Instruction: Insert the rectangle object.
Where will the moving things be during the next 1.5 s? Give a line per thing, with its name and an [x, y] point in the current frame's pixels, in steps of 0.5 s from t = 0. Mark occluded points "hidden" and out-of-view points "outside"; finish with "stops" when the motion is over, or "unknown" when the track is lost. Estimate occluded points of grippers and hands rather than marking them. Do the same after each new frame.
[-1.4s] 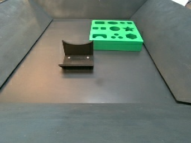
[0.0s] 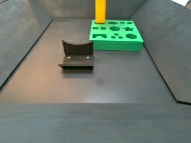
yellow rectangular block: [101, 8] [99, 8] [100, 11] [101, 14]

